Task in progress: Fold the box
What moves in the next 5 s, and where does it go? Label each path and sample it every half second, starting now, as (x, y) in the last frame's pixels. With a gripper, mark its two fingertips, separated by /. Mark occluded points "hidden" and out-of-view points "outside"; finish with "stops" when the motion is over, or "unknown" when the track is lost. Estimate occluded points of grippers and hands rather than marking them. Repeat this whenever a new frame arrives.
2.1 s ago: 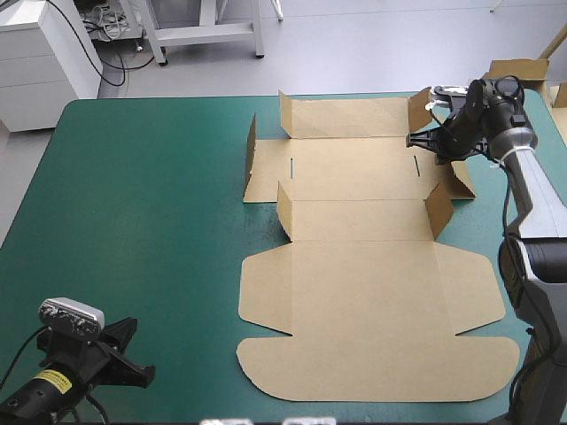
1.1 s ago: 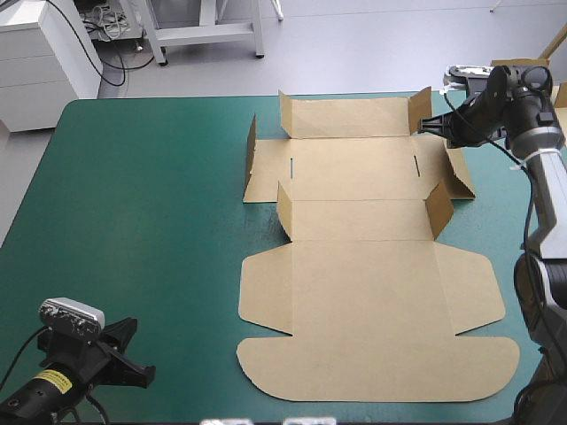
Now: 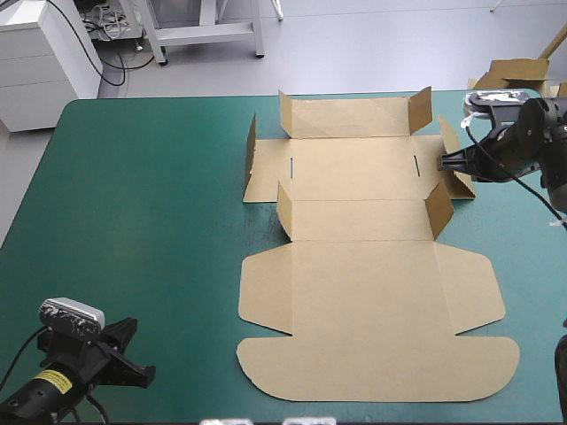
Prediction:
brown cardboard box: (367, 257) (367, 257) (367, 257) (367, 257) (367, 257) (367, 257) (368, 254) (333, 269) (295, 284) (257, 300) (255, 304)
right gripper: (462, 169)/(468, 169) (463, 169)/(470, 169) (457, 171)/(475, 172) (448, 175)/(482, 178) (427, 206)/(461, 208) (430, 211)/(447, 210) (432, 207)/(439, 206) (379, 205)/(384, 203) (322, 205)/(326, 201) (265, 204)/(267, 198) (259, 210)/(261, 204)

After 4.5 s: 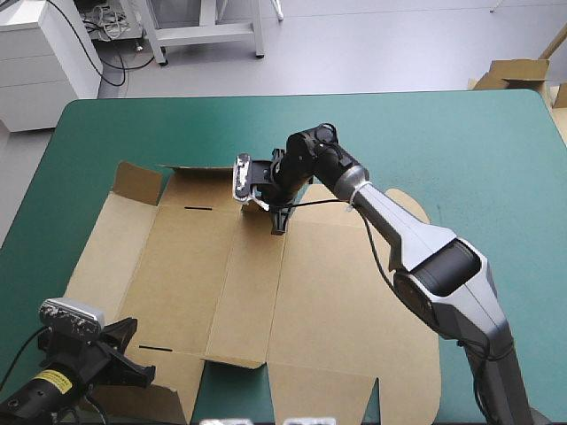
left gripper: (129, 320)/(136, 321) (130, 318)/(136, 319) (130, 316)/(136, 318) (130, 316)/(136, 318) (130, 316)/(136, 318) (130, 316)/(136, 318) (127, 308)/(133, 309) (117, 296)/(124, 298) (70, 263)/(76, 268) (23, 230)/(29, 238) (17, 232)/(22, 240)
right gripper: (262, 204)/(264, 198) (259, 210)/(261, 205) (255, 217)/(257, 211) (256, 210)/(257, 184) (323, 152)/(335, 131) (446, 146)/(459, 135) (475, 221)/(485, 214) (497, 287)/(503, 285) (495, 285)/(501, 283) (492, 283)/(498, 280) (492, 280)/(498, 276)

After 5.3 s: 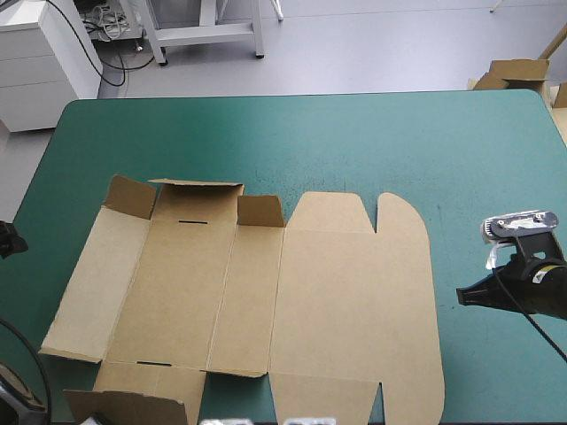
brown cardboard box: (254, 307) (254, 307) (254, 307) (254, 307) (255, 307) (257, 305) (257, 297) (262, 290) (307, 292) (335, 301) (341, 305)
left gripper: (21, 239)/(27, 248) (49, 256)/(53, 264) (80, 308)/(93, 301) (87, 309)/(110, 298) (96, 309)/(116, 299) (105, 302)/(111, 298) (108, 275)/(114, 271) (133, 229)/(139, 228) (227, 176)/(230, 181) (296, 193)/(296, 198) (318, 205)/(318, 210)
right gripper: (492, 278)/(498, 273) (492, 278)/(498, 273) (492, 278)/(498, 273) (492, 279)/(498, 273) (492, 279)/(498, 274) (492, 279)/(498, 274) (492, 279)/(498, 274) (492, 279)/(498, 274) (492, 280)/(498, 274) (490, 286)/(498, 282) (488, 290)/(497, 286)

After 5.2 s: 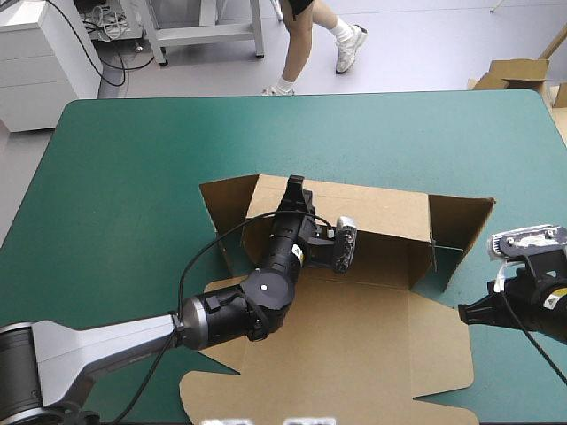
brown cardboard box: (338, 305) (338, 305) (338, 305) (338, 305) (335, 305) (331, 305) (328, 305) (317, 302) (312, 301) (307, 301) (303, 301)
left gripper: (315, 208)/(315, 213) (315, 208)/(315, 213) (314, 207)/(314, 213) (313, 206)/(313, 212) (312, 206)/(312, 211) (311, 206)/(311, 211) (308, 204)/(309, 209) (301, 192)/(302, 198) stops
right gripper: (488, 290)/(496, 287) (465, 282)/(505, 278) (458, 235)/(500, 233) (452, 188)/(495, 187) (451, 190)/(490, 191) (451, 206)/(485, 209) (447, 215)/(482, 218) (438, 217)/(470, 223) (432, 263)/(461, 268) (404, 265)/(430, 263) (381, 263)/(404, 255)

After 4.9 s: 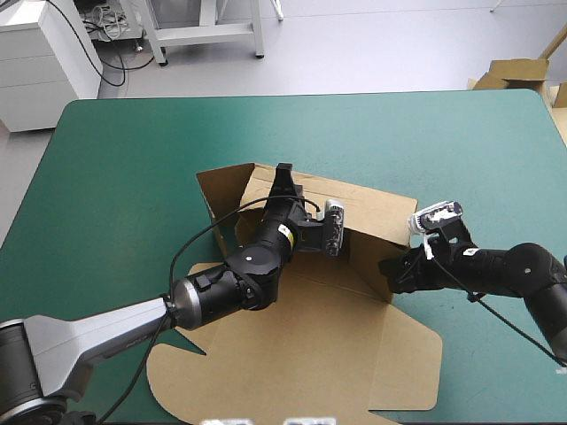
brown cardboard box: (303, 301) (306, 300) (318, 295) (332, 290) (330, 290) (329, 291) (318, 299) (317, 299) (317, 294) (316, 289) (316, 288)
left gripper: (305, 196)/(305, 201) (304, 190)/(304, 195) (303, 180)/(303, 186) (299, 175)/(299, 181) (298, 176)/(299, 185) (302, 178)/(306, 209) (333, 203)/(330, 279) (292, 199)/(289, 277) (199, 181)/(201, 221) (108, 163)/(114, 166) (95, 169)/(101, 172)
right gripper: (380, 266)/(403, 257) (388, 247)/(410, 241) (393, 223)/(413, 219) (384, 206)/(401, 203) (381, 210)/(392, 206) (380, 210)/(389, 208) (377, 225)/(386, 222) (382, 226)/(392, 223) (380, 208)/(394, 205) (377, 191)/(396, 188) (377, 202)/(399, 198)

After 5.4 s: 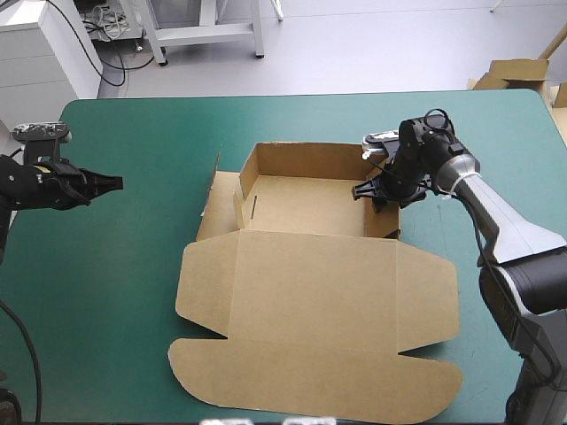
brown cardboard box: (316, 288) (338, 282) (355, 260) (357, 237) (332, 246) (312, 260) (302, 275) (290, 281) (281, 289) (269, 295) (261, 297)
left gripper: (85, 174)/(90, 177) (114, 171)/(118, 178) (147, 171)/(151, 179) (191, 176)/(194, 183) (209, 176)/(212, 183) (223, 178)/(225, 186) (227, 187)/(227, 196) (214, 206)/(215, 214) (192, 221)/(202, 223) (175, 231)/(187, 230) (170, 231)/(177, 230)
right gripper: (377, 210)/(402, 206) (393, 195)/(407, 193) (418, 173)/(426, 172) (435, 155)/(442, 154) (399, 160)/(406, 159) (366, 168)/(373, 167) (348, 177)/(355, 175) (335, 184)/(342, 182) (329, 196)/(336, 194) (322, 204)/(329, 202) (317, 206)/(324, 205)

